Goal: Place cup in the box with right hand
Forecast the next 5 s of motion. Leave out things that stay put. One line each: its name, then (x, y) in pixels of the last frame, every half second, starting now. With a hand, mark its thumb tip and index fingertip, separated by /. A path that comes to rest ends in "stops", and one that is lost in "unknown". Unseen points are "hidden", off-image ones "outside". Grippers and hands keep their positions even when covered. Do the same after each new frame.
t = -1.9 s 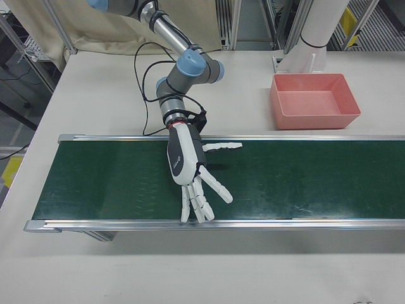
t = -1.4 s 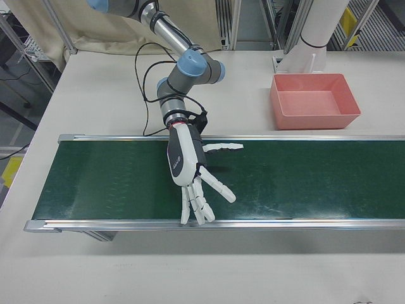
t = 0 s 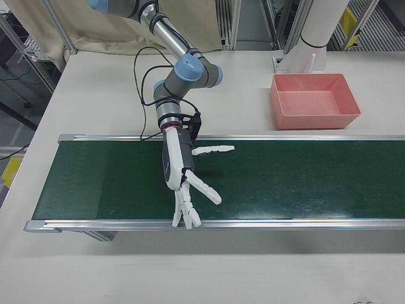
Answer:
blue plastic cup: hidden hidden hidden hidden hidden hidden hidden hidden (379, 169) (357, 169) (336, 169)
white robot hand: (234, 148)/(219, 202) (236, 147)/(223, 201) (239, 145)/(227, 199) (242, 144)/(231, 198) (245, 146)/(235, 200) (248, 148)/(238, 202) (248, 149)/(238, 204) (247, 150)/(236, 206) stops

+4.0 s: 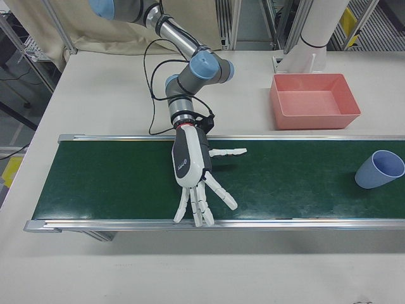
blue plastic cup: (380, 169) (359, 169) (338, 169) (313, 169) (286, 169) (259, 169) (244, 168) (229, 167) (216, 166) (228, 151) (275, 112)
white robot hand: (246, 151)/(235, 208) (245, 150)/(235, 208) (245, 150)/(234, 208) (245, 149)/(234, 208) (245, 149)/(234, 207) (245, 149)/(234, 207) (242, 145)/(232, 203) (240, 142)/(229, 198) (238, 137)/(227, 193) (245, 120)/(238, 174) (285, 84)/(287, 131)

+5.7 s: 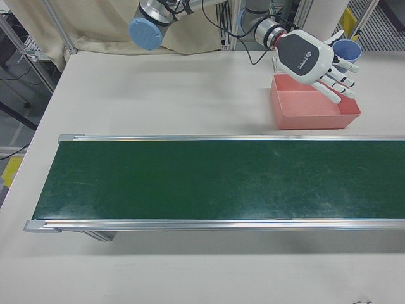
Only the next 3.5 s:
blue plastic cup: (342, 56) (338, 70) (333, 85) (331, 92) stops
white robot hand: (342, 32)/(358, 70) (345, 27)/(363, 70) (348, 22)/(368, 69) (328, 32)/(343, 87) (285, 57)/(286, 123) (262, 70)/(256, 143) outside outside

